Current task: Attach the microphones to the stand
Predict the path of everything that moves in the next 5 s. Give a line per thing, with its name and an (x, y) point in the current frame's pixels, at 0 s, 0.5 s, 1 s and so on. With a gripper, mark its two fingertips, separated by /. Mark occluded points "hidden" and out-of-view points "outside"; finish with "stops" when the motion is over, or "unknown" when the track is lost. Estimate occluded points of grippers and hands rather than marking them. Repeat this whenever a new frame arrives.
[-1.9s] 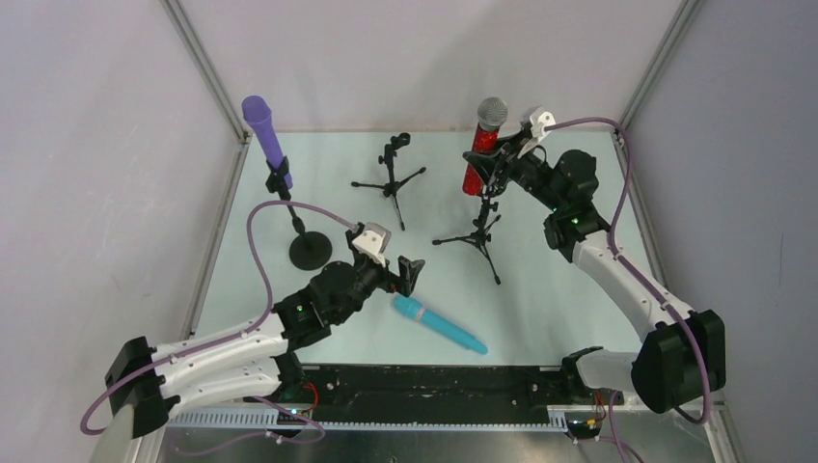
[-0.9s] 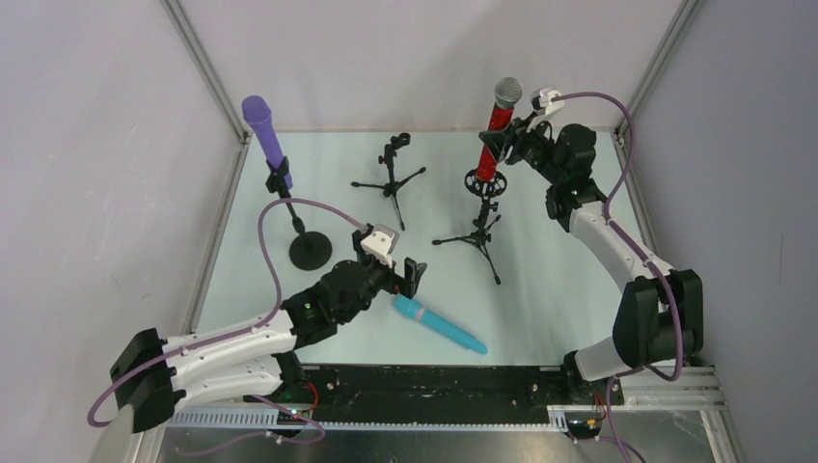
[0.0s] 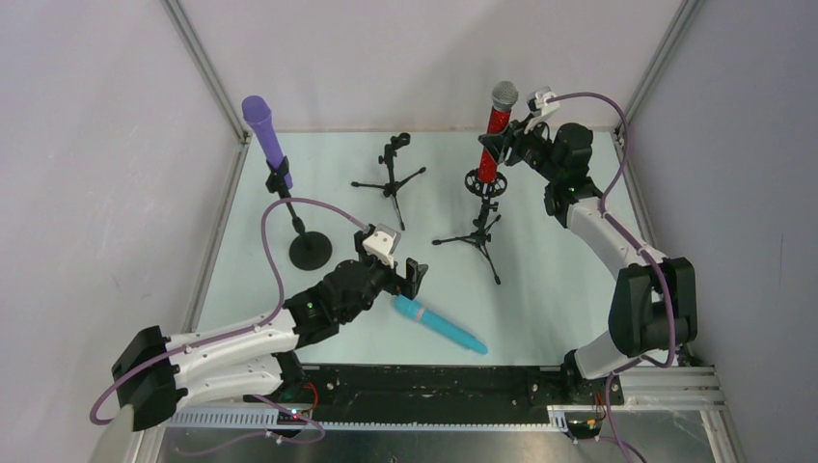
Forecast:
red microphone with grey head: (497, 130) (493, 132) (496, 133) (493, 145) (489, 158) (486, 166) stops
robot's right gripper: (482, 136)/(494, 130) (479, 138)/(490, 131) (480, 140)/(491, 133) (478, 143)/(488, 135) (475, 167)/(485, 160) (472, 175)/(482, 168) (468, 176)/(488, 162) (470, 170)/(498, 151) (488, 171)/(519, 163) (491, 200)/(520, 197) (480, 219)/(508, 213)

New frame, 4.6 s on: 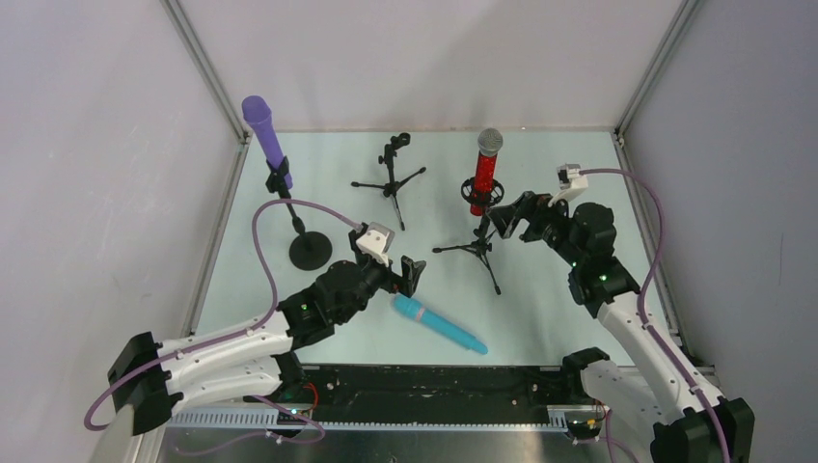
red microphone with grey head: (486, 169) (486, 169) (486, 169) (486, 169) (486, 169) (487, 169) (487, 168) (489, 161) (492, 145) (505, 133) (534, 128)
black tripod stand with ring mount: (481, 233) (481, 233) (481, 233) (481, 233) (481, 233) (481, 233) (481, 233) (484, 231) (486, 226) (496, 220) (517, 216)
robot's right gripper: (488, 209)/(516, 206) (480, 222)/(508, 215) (480, 225)/(507, 220) (474, 223)/(499, 220) (474, 218)/(493, 215) (475, 215)/(487, 213) (475, 215)/(487, 213) (478, 208)/(490, 206) (480, 191)/(492, 189) (489, 178)/(502, 176) (506, 169)/(519, 168)

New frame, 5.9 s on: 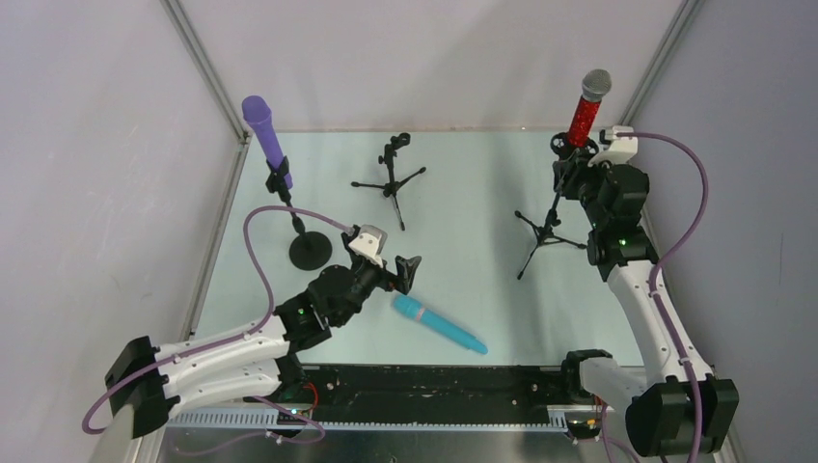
red microphone with grey head: (583, 119) (625, 126) (635, 130) (630, 158) (627, 172) stops
black tripod stand with ring mount: (553, 208) (576, 212) (583, 215) (582, 224) stops
robot's left gripper: (385, 239)/(419, 256) (386, 238)/(420, 256) (388, 239)/(422, 257) (391, 240)/(424, 259) (391, 240)/(425, 259) (394, 241)/(426, 262) (395, 243)/(427, 263) (392, 242)/(426, 261) (381, 233)/(417, 245) (377, 197)/(416, 208) (377, 146)/(415, 155)
robot's right gripper: (557, 162)/(571, 163) (590, 165)/(604, 169) (600, 165)/(615, 170) (592, 190)/(605, 195) (588, 204)/(600, 210) (573, 204)/(602, 217) (571, 207)/(602, 221) (562, 224)/(596, 236) (525, 236)/(560, 238) (503, 246)/(536, 242) (489, 249)/(520, 242)

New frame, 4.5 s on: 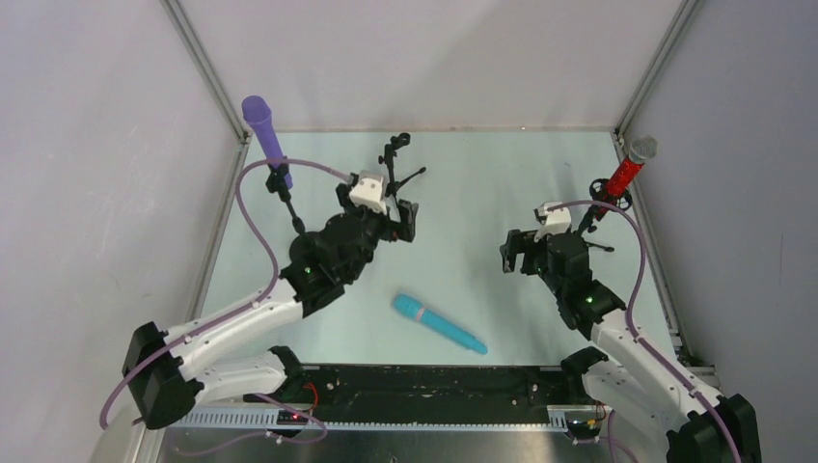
black tripod stand with clip: (391, 176) (391, 176) (392, 175) (392, 174) (392, 176) (392, 176) (394, 176) (400, 180) (425, 212) (435, 224) (437, 225)
robot's left gripper: (376, 193)/(415, 203) (379, 145)/(416, 154) (389, 143)/(421, 152) (388, 135)/(420, 146) (379, 134)/(411, 146) (380, 133)/(410, 145) (388, 146)/(413, 158) (399, 152)/(409, 159) (426, 182)/(433, 191) (443, 199)/(451, 208) (432, 192)/(457, 213)

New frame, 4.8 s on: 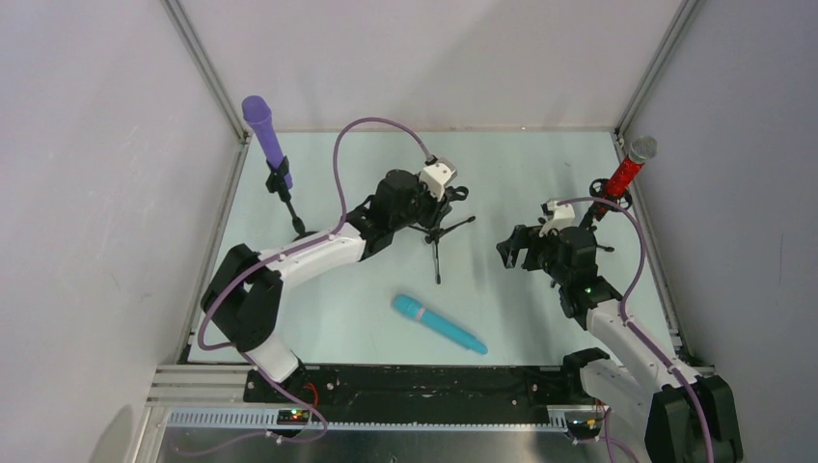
robot's left gripper: (441, 199)/(451, 208) (424, 182)/(453, 204) (386, 166)/(423, 181) (369, 206)/(404, 217) (359, 243)/(391, 249) (363, 248)/(394, 258) (363, 250)/(394, 261) (355, 252)/(387, 261) (348, 252)/(380, 259) stops
robot's right gripper: (498, 245)/(527, 241) (495, 246)/(524, 241) (490, 249)/(519, 243) (485, 256)/(514, 247) (472, 272)/(499, 259) (450, 295)/(469, 274) (425, 326)/(439, 298) (432, 334)/(447, 307) (436, 336)/(447, 313) (439, 330)/(445, 318) (433, 321)/(440, 310)

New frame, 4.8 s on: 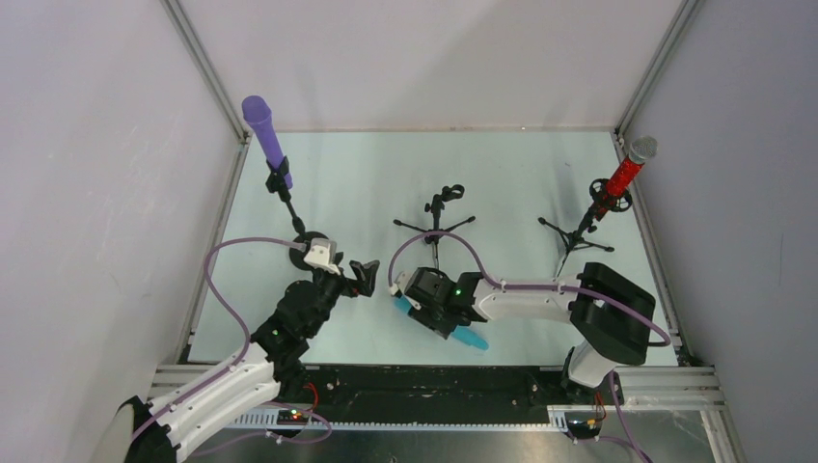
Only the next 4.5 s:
light blue microphone: (440, 321) (436, 287) (471, 243) (486, 222) (489, 216) (486, 208) (482, 190) (483, 167) (473, 136) (470, 127)
robot's left gripper: (343, 252)/(376, 260) (343, 252)/(376, 260) (347, 249)/(380, 258) (356, 225)/(390, 236) (363, 206)/(396, 214) (370, 207)/(400, 213) (388, 216)/(417, 232) (401, 223)/(428, 246) stops
robot's right gripper: (438, 328)/(445, 317) (434, 296)/(442, 284) (462, 251)/(471, 243) (475, 229)/(485, 220) (478, 225)/(488, 217) (474, 220)/(485, 212) (471, 200)/(482, 193) (472, 174)/(484, 168) (462, 144)/(474, 138) (456, 137)/(468, 131)

